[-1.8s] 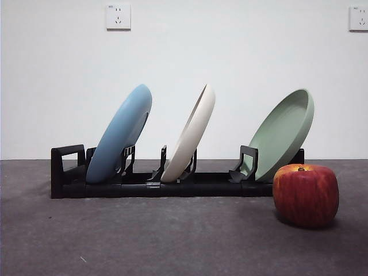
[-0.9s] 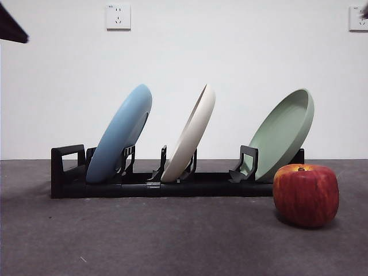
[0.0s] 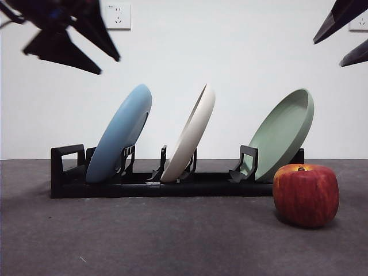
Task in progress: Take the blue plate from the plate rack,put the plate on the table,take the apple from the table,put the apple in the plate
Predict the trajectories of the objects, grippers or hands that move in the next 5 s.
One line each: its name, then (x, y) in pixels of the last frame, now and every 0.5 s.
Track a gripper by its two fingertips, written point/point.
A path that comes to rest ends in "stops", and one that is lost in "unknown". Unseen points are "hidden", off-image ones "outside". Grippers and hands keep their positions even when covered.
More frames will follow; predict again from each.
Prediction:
blue plate: (120, 133) (120, 133) (123, 109) (111, 25) (123, 47) (133, 170) (140, 216) (141, 220) stops
red apple: (306, 195) (306, 195) (306, 195) (306, 195) (306, 195) (306, 195) (306, 195) (306, 195) (306, 195) (276, 145) (218, 83)
left gripper: (119, 60)/(101, 73) (144, 93)/(130, 98) (147, 75)/(139, 74) outside (164, 32)/(159, 26) (170, 174)/(166, 165) (196, 215)/(188, 209) outside outside outside outside
right gripper: (314, 43)/(340, 65) (317, 47)/(343, 70) (319, 51)/(346, 74) (325, 58)/(354, 78) (330, 61)/(359, 80) (332, 64)/(362, 82) (334, 69)/(365, 87) (293, 67)/(345, 91) (274, 166)/(338, 166) (243, 151)/(303, 144) (184, 100)/(241, 99)

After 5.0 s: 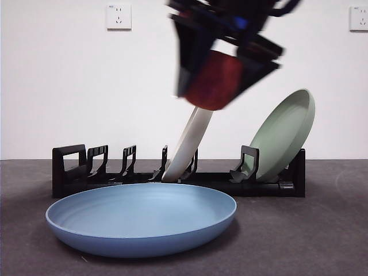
red apple: (213, 80) (163, 182) (158, 191) (151, 195) stops
left gripper: outside outside outside outside outside outside outside (81, 75)/(77, 81) (70, 84)/(66, 90) outside outside
right gripper: (178, 96)/(235, 97) (130, 209)/(187, 195) (126, 218)/(183, 202) (115, 210)/(185, 200) (139, 85)/(203, 101) (152, 14)/(213, 45) outside (275, 96)/(278, 101) (280, 105)/(283, 111) stops

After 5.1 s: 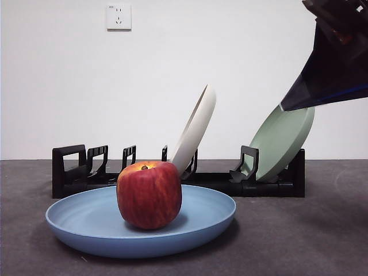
right gripper: (280, 105)/(283, 111) (280, 105)/(283, 111) (294, 112)/(297, 117) outside outside outside outside outside outside outside outside

